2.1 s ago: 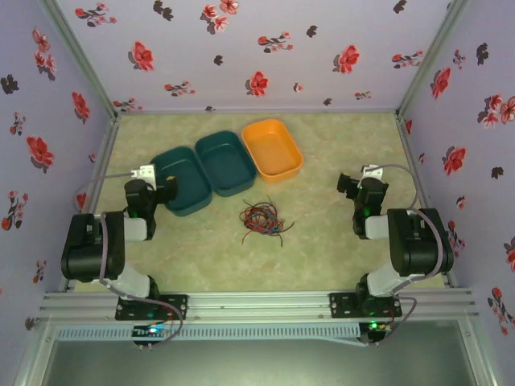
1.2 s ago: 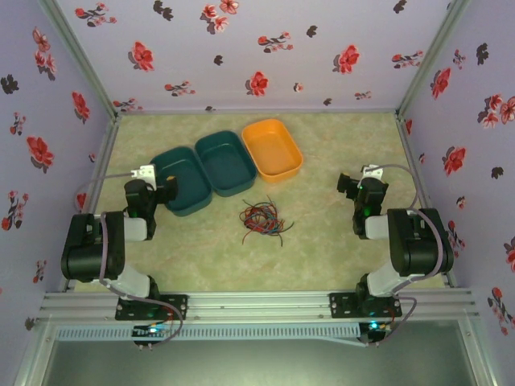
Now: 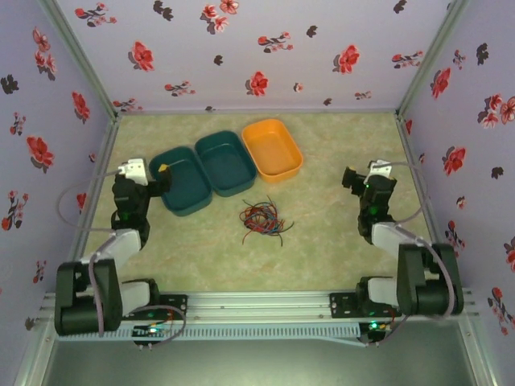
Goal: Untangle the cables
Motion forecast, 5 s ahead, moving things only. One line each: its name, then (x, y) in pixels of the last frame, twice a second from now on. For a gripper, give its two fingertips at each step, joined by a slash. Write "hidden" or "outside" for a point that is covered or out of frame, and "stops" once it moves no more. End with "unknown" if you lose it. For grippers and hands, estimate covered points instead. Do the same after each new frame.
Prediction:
blue cable: (264, 219) (264, 219) (264, 219) (266, 219) (274, 220) (288, 221) stops
blue cable: (265, 221) (265, 221) (265, 221) (266, 221) (274, 222) (288, 223) stops
red cables: (262, 219) (262, 219) (262, 219) (263, 219) (273, 220) (288, 220) stops
black cables: (264, 219) (264, 219) (264, 219) (265, 219) (273, 219) (288, 219) stops
robot's left gripper: (133, 169)/(162, 166) (174, 179)/(202, 179) (217, 203)/(244, 206) (240, 213)/(258, 216) (260, 212)/(266, 214) (274, 206)/(283, 210) (262, 201)/(273, 204) (260, 206)/(272, 210) (263, 206)/(274, 210) stops
robot's right gripper: (354, 168)/(382, 175) (349, 166)/(377, 177) (305, 186)/(330, 192) (295, 192)/(312, 196) (300, 193)/(315, 197) (314, 194)/(327, 198) (304, 214)/(317, 215) (300, 221)/(316, 220) (300, 220)/(312, 219) (300, 219)/(310, 218) (300, 217)/(308, 216)

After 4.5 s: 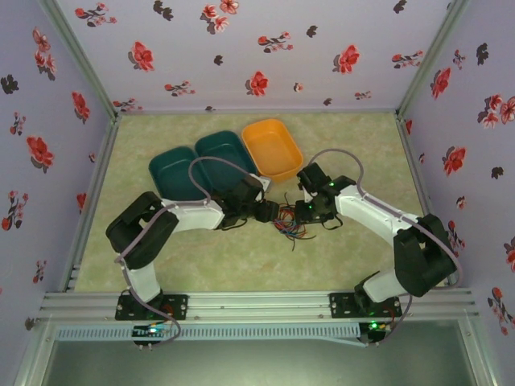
blue cable: (288, 221) (289, 220) (291, 217) (294, 206) (297, 195) (301, 185) (310, 176) (315, 165) (316, 163) (326, 173) (328, 182)
blue cable: (290, 224) (290, 223) (291, 222) (292, 219) (293, 215) (296, 211) (303, 207) (300, 208) (285, 211) (278, 214) (278, 215)
red cables: (288, 220) (289, 220) (289, 219) (290, 215) (292, 211) (294, 208) (300, 207) (297, 207) (283, 209) (275, 213) (274, 213)
black cables: (290, 219) (290, 218) (290, 217) (290, 213) (291, 208) (293, 205) (302, 204) (298, 205) (284, 207) (277, 211) (277, 211)
robot's left gripper: (265, 206)/(277, 209) (265, 206)/(277, 209) (268, 206)/(277, 209) (273, 207)/(280, 210) (268, 209)/(275, 211) (277, 198)/(289, 208) (292, 206)/(293, 207) (286, 210)/(286, 211) (269, 214)/(270, 214) (263, 217)/(263, 217) (261, 217)/(261, 217)
robot's right gripper: (300, 219)/(309, 218) (300, 217)/(308, 216) (305, 204)/(306, 204) (302, 179)/(303, 179) (307, 157)/(307, 157) (312, 137)/(312, 137) (318, 127)/(319, 127) (338, 108)/(338, 108) (356, 97)/(357, 97) (378, 125)/(379, 125) (396, 131)/(397, 131)

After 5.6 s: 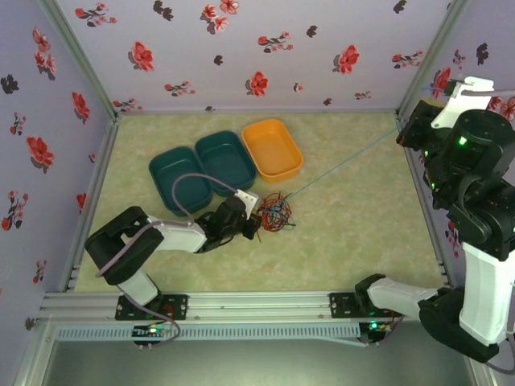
blue cable: (352, 156) (363, 132) (383, 108) (398, 118) (442, 139) (420, 135) (338, 116) (298, 107) (288, 109) (278, 130) (272, 146)
blue cable: (277, 216) (276, 215) (269, 215) (262, 218) (258, 224) (259, 224) (262, 221) (264, 220) stops
red cables: (274, 213) (273, 213) (266, 213) (257, 215) (252, 220) (252, 220) (255, 219) stops
black cables: (276, 211) (276, 211) (270, 212) (260, 213) (255, 216) (255, 216) (257, 215) stops
robot's left gripper: (260, 217)/(260, 217) (259, 218)/(260, 219) (253, 211)/(253, 211) (244, 212)/(244, 212) (234, 222)/(235, 222) (235, 224)/(235, 224) (240, 219)/(240, 219) (243, 218)/(243, 218) stops
robot's right gripper: (426, 102)/(427, 102) (432, 64)/(433, 64) (461, 39)/(462, 39) (488, 41)/(489, 41) outside (507, 58)/(509, 59) (376, 44)/(377, 44) (318, 42)/(319, 42) (304, 46)/(305, 46) (278, 81)/(278, 81) (269, 120)/(269, 120)

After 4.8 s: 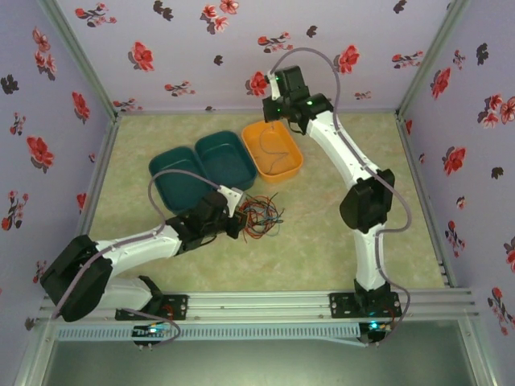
blue cable: (272, 142) (271, 151) (273, 155) (275, 157) stops
blue cable: (265, 219) (265, 218) (267, 218) (268, 217) (270, 216) (270, 213) (269, 211) (269, 211) (280, 210) (291, 207) (303, 195)
robot's right gripper: (270, 106)/(270, 106) (272, 137)/(273, 137) (272, 152)/(274, 152) (272, 150)/(284, 150) (289, 159)/(300, 160) (294, 196)/(304, 197) (287, 214)/(293, 216) (283, 217)/(287, 219) (301, 214)/(302, 214) (333, 195)/(334, 195) (334, 181)/(335, 182)

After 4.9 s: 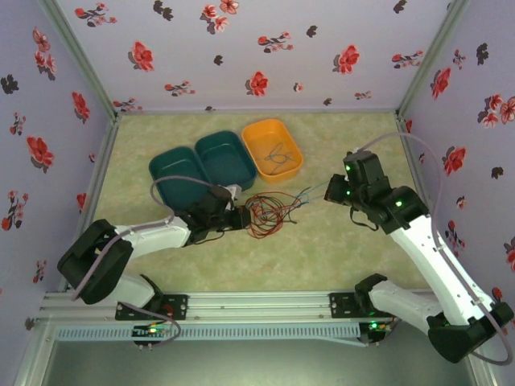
blue cable: (301, 197) (311, 187) (328, 180) (327, 182) (321, 182) (315, 178) stops
robot's left gripper: (249, 217)/(250, 217) (235, 229)/(243, 228) (234, 232)/(243, 231) (234, 201)/(249, 204) (258, 181)/(273, 192) (280, 177)/(291, 195) (286, 171)/(297, 189) (291, 170)/(299, 184) (293, 173)/(297, 181) stops
robot's right gripper: (334, 185)/(334, 185) (340, 169)/(340, 169) (348, 150)/(348, 151) (347, 156)/(347, 156) (340, 159)/(340, 159) (337, 155)/(338, 155) (333, 154)/(334, 154) (330, 154)/(331, 154) stops

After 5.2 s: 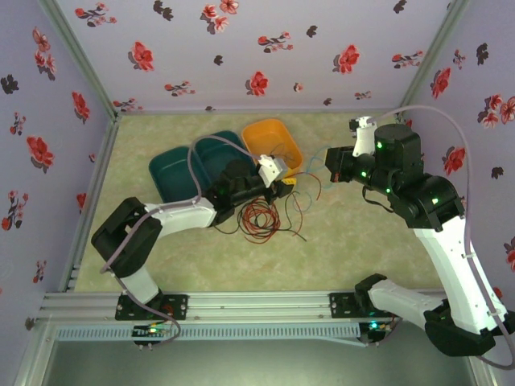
blue cable: (311, 177) (317, 174) (373, 175) (352, 173) (332, 171) (315, 170) (308, 170) (302, 171) (306, 176) stops
red cables: (272, 213) (269, 210) (262, 211) (263, 216) (264, 220) stops
robot's left gripper: (292, 172)/(296, 179) (283, 175)/(283, 175) (250, 178)/(250, 178) (253, 201)/(254, 201) (256, 214)/(257, 215) (253, 199)/(264, 204) (263, 158)/(275, 165) (279, 143)/(291, 153) (287, 149)/(296, 156) (290, 156)/(298, 162) (297, 159)/(301, 162)
robot's right gripper: (327, 152)/(327, 152) (344, 153)/(344, 153) (389, 154)/(390, 154) (369, 152)/(370, 152) (347, 152)/(347, 152) (337, 154)/(338, 154) (326, 153)/(326, 153) (322, 152)/(322, 152) stops

